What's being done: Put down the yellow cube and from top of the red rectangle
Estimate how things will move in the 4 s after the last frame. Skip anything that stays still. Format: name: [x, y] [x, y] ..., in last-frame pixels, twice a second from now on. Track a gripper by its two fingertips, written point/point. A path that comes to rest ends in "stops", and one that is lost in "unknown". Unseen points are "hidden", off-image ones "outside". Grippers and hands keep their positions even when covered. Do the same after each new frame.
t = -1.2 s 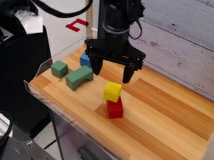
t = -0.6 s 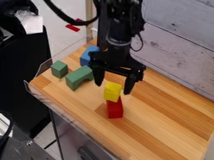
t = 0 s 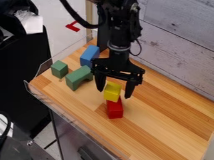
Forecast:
yellow cube: [112, 92] [112, 92] [111, 86] [131, 81] [150, 92] [153, 102] [157, 112] [158, 115] [157, 114]
black robot gripper: [101, 91]/[127, 98] [100, 97]/[122, 102] [100, 93]/[120, 97] [120, 86]/[139, 93] [139, 96]/[157, 104] [142, 106]/[161, 115] [145, 116]/[166, 125] [141, 109]/[164, 120] [132, 92]/[159, 104]

